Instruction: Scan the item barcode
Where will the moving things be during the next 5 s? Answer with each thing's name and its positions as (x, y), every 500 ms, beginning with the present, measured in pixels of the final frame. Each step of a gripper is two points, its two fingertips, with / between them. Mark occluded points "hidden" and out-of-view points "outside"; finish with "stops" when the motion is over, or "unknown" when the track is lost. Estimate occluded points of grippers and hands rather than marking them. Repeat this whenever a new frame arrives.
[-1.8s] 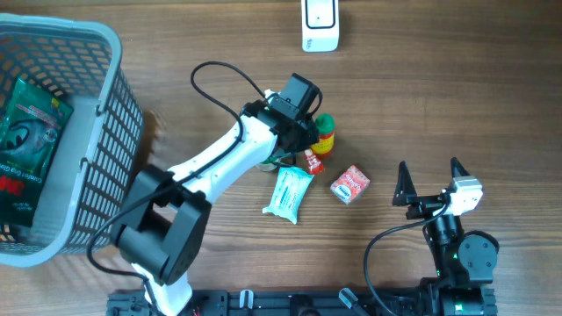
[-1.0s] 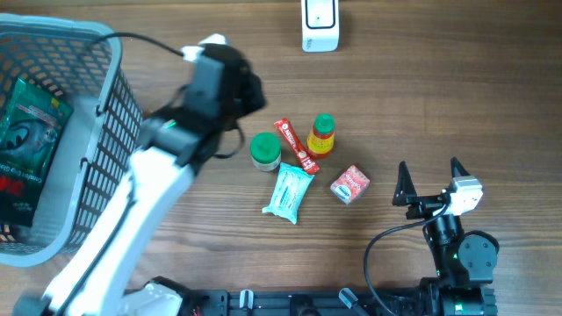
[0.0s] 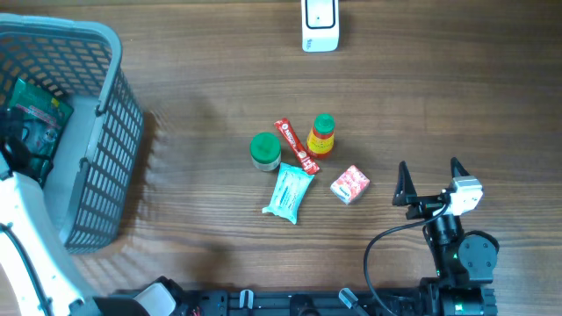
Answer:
green 3M glove packet: (23, 152) (23, 152) (23, 152) (23, 152) (41, 156) (60, 160) (59, 152) (34, 122) (68, 97) (153, 139) (241, 224)
robot's left gripper: outside outside/(34, 121) outside/(53, 128) outside/(49, 124) (5, 134)/(56, 136) (57, 150)/(97, 148) (83, 150)/(83, 150) (15, 108)/(15, 108) outside (154, 88)/(155, 88) (245, 90)/(245, 90)

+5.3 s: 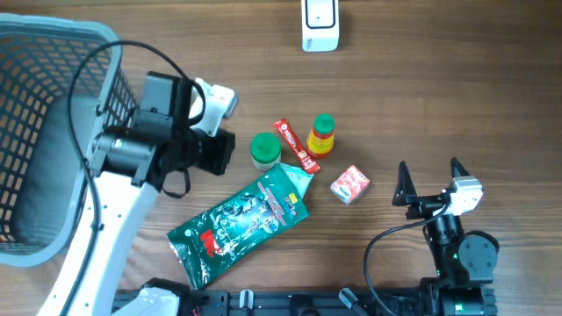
robot's left gripper: (232, 146)/(232, 146) (245, 170)/(247, 171) (233, 60)/(277, 81) (149, 5)/(213, 20) (120, 83)/(199, 114) (130, 139)/(194, 164) (131, 205)/(201, 236) (135, 206)/(203, 236) (151, 216)/(211, 243) stops
robot's right gripper: (402, 164)/(449, 159) (402, 164)/(449, 159) (402, 164)/(449, 159) (402, 164)/(449, 159) (401, 164)/(448, 158) (366, 190)/(376, 183) (364, 194)/(371, 188) (364, 193)/(371, 188) (366, 181)/(377, 182) (356, 159)/(377, 175) (352, 174)/(373, 196)

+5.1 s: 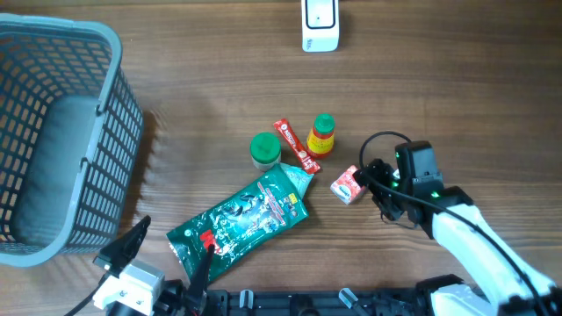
small pink tissue pack: (350, 184) (345, 183) (334, 198) (328, 215) (333, 224) (333, 215) (384, 140) (394, 67) hidden hidden hidden
robot's right gripper: (355, 174)/(373, 196) (349, 173)/(359, 186) (345, 188)/(346, 189) (332, 204)/(332, 203) (337, 214)/(337, 213) (340, 203)/(340, 202) (399, 133)/(400, 132) (411, 66)/(413, 66) outside outside outside

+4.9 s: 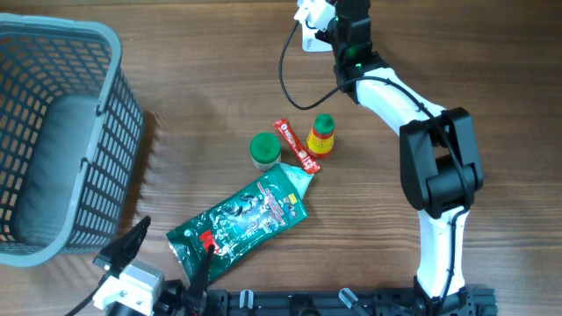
robot's right gripper: outside outside outside outside outside outside (484, 80)/(512, 121) (404, 98)/(436, 135) (379, 92)/(403, 134) (378, 96)/(407, 134) (359, 76)/(388, 111)

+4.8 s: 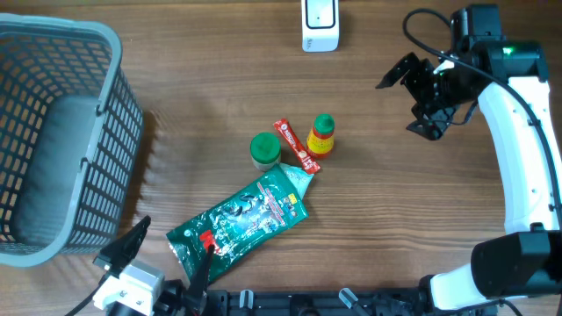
red sauce bottle with green cap: (321, 136) (321, 136) (321, 136) (321, 136) (320, 137) (319, 138) (319, 136) (321, 146) (327, 163) (335, 164) (330, 166)
robot's right gripper: (378, 87)/(406, 124) (330, 94)/(373, 112) (354, 115)/(398, 121) (361, 137)/(365, 182) (330, 128)/(331, 170) (317, 121)/(318, 162) (307, 125)/(310, 150) (308, 139)/(316, 148) (319, 161)/(344, 168) (328, 136)/(361, 142) (314, 156)/(336, 155)

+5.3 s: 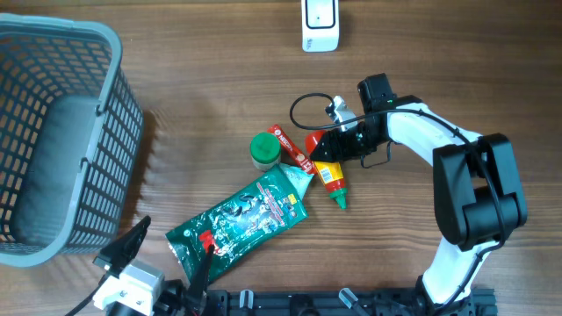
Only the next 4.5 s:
red sauce bottle with green cap: (328, 167) (327, 161) (332, 172) (340, 112) (345, 66) hidden (381, 19) (485, 39) hidden (559, 154)
robot's right gripper: (312, 157)/(327, 155) (313, 149)/(328, 147) (319, 168)/(331, 164) (324, 83)/(344, 76) (332, 41)/(357, 33) outside (325, 3)/outside (504, 55)/(531, 50) outside (443, 18)/(461, 62)

